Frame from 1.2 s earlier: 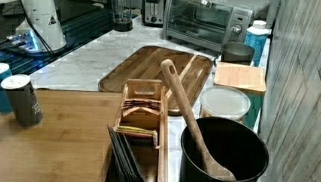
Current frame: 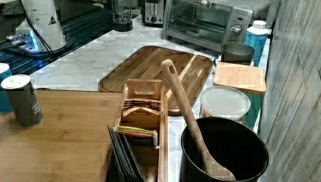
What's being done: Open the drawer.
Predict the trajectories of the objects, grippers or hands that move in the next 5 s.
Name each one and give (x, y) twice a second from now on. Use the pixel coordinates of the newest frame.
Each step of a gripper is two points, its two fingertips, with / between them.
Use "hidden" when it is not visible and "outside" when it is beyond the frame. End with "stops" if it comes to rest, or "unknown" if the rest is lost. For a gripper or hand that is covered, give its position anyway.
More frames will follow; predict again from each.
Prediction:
black robot gripper: outside outside (101, 47)/(110, 34) (102, 55)/(110, 42) (103, 69)/(111, 55) (103, 83)/(111, 68) (98, 94)/(109, 80) (83, 99)/(101, 90) (84, 96)/(101, 87) (88, 91)/(103, 82) (92, 86)/(105, 76)

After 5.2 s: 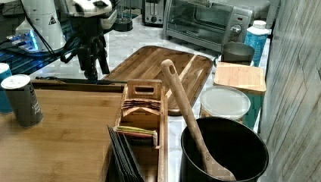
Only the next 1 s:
wooden drawer: (72, 105) (83, 90) (90, 80)
black robot gripper: (93, 83)/(106, 73) (100, 70)/(111, 61) (105, 60)/(116, 51)

